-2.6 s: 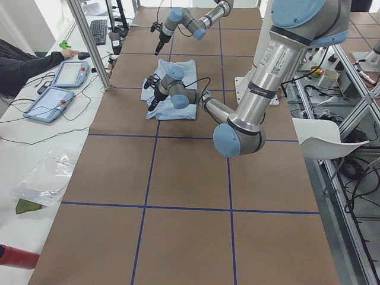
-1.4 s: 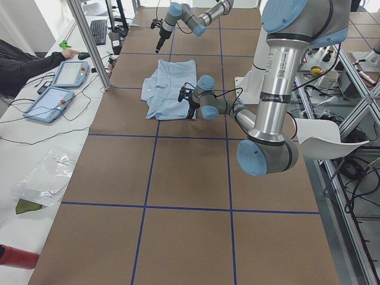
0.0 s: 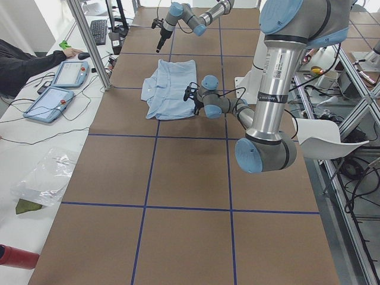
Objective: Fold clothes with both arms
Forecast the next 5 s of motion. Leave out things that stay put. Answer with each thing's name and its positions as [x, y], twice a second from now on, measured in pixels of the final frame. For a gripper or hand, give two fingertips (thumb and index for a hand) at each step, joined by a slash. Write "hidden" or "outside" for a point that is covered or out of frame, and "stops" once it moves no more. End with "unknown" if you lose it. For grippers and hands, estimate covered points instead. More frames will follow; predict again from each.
light blue shirt: [171, 90] [169, 95] [167, 100] [160, 105] [153, 110] [148, 113] stops
hand on the right: [76, 55]/[82, 51] [72, 55]/[76, 52] [68, 56]/[71, 54] [67, 57]/[70, 55] stops
robot's left gripper: [195, 113]/[195, 112] [190, 115]/[190, 115] [169, 130]/[169, 130] [133, 133]/[133, 133] [111, 125]/[111, 125] [111, 130]/[118, 122] [115, 130]/[123, 120] [117, 132]/[126, 121] [119, 134]/[128, 124] stops
robot's right gripper: [158, 52]/[161, 46] [158, 52]/[161, 46] [160, 54]/[163, 48] [163, 57]/[167, 51] [167, 63]/[171, 58] [172, 72]/[177, 67] [173, 87]/[178, 80] [173, 96]/[175, 87] [171, 101]/[171, 90] [170, 104]/[168, 93] [170, 105]/[167, 94]

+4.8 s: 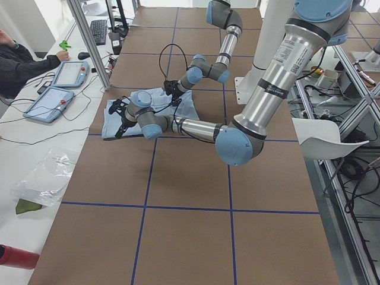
robot's right gripper: [169, 104]/[167, 94] [171, 105]/[168, 95] [172, 106]/[169, 96] [171, 105]/[168, 95] [169, 102]/[167, 97] [168, 100]/[167, 99] [166, 98]/[166, 98] [165, 90]/[165, 90] [165, 86]/[165, 83] [161, 84]/[160, 75] [160, 82]/[160, 74]

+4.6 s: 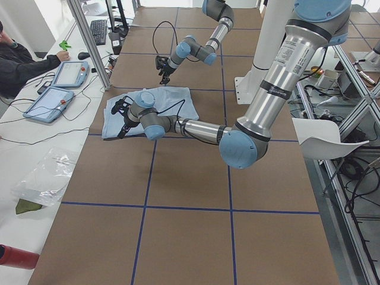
light blue shirt: [150, 112] [150, 112] [150, 112] [150, 112] [149, 112] [149, 111] [149, 111] [148, 111] [156, 107] [165, 102] [170, 99]
hand on the right: [66, 58]/[69, 56] [66, 58]/[69, 56] [66, 58]/[69, 56] [66, 58]/[69, 56] [61, 58]/[65, 56] [49, 56]/[55, 56] [40, 55]/[47, 57] stops
hand on the left: [1, 36]/[2, 31] [1, 36]/[2, 31] [1, 36]/[2, 31] [1, 35]/[2, 29] [10, 38]/[12, 34] [30, 49]/[35, 48] [45, 56]/[52, 58] stops
robot's left gripper: [120, 137]/[129, 125] [125, 131]/[134, 119] [137, 126]/[144, 113] [138, 126]/[145, 112] [138, 126]/[145, 112] [138, 127]/[145, 114] [139, 128]/[146, 115] [139, 128]/[146, 115] [139, 128]/[146, 114] [147, 121]/[153, 108] [180, 112]/[182, 97]
robot's right gripper: [161, 83]/[160, 75] [162, 81]/[163, 72] [170, 82]/[176, 77] [182, 91]/[190, 87] [185, 97]/[192, 93] [185, 98]/[191, 95] [185, 96]/[186, 96] [183, 93]/[183, 93] [188, 82]/[188, 82] [198, 78]/[199, 78] [203, 77]/[203, 77]

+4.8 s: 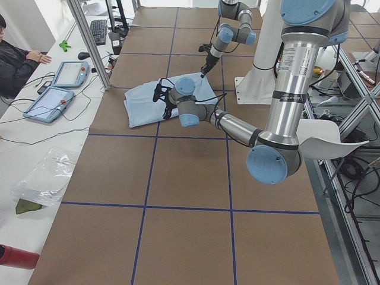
light blue shirt: [170, 99] [170, 99] [170, 99] [170, 99] [170, 99] [170, 99] [170, 99] [170, 99] [170, 99] [176, 96] [185, 92]
robot's left gripper: [164, 116]/[168, 101] [194, 110]/[193, 96] [209, 106]/[204, 94] [218, 104]/[214, 97] [221, 106]/[217, 98] [220, 105]/[216, 97] [218, 103]/[214, 97] [216, 104]/[212, 98] [214, 101]/[213, 100] [215, 89]/[215, 89] [221, 70]/[221, 70]
robot's right gripper: [202, 77]/[202, 77] [203, 77]/[203, 77] [203, 78]/[203, 77] [203, 78]/[203, 77] [203, 77]/[203, 77] [203, 77]/[203, 77] [203, 77]/[203, 77] [203, 78]/[203, 78] [203, 78]/[203, 78] [205, 75]/[205, 75] [223, 62]/[223, 62]

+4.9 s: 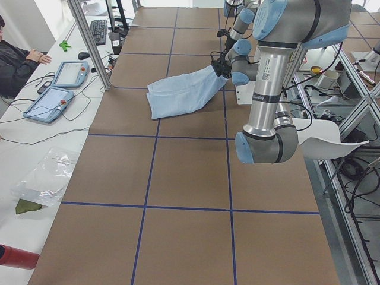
robot's left gripper: [219, 74]/[219, 74] [226, 63]/[226, 63] [212, 67]/[212, 67] [187, 79]/[187, 79] [169, 95]/[169, 95] [164, 104]/[164, 104] [162, 106]/[162, 96] [162, 106]/[164, 94] [166, 109]/[168, 97] [178, 108]/[179, 97] [190, 105]/[190, 98]
robot's right gripper: [219, 65]/[219, 65] [222, 57]/[223, 57] [205, 60]/[205, 60] [184, 68]/[184, 68] [171, 77]/[171, 77] [166, 81]/[166, 81] [162, 81]/[165, 76] [164, 82]/[168, 74] [164, 76]/[167, 68] [162, 66]/[164, 58] [161, 65]/[163, 57]

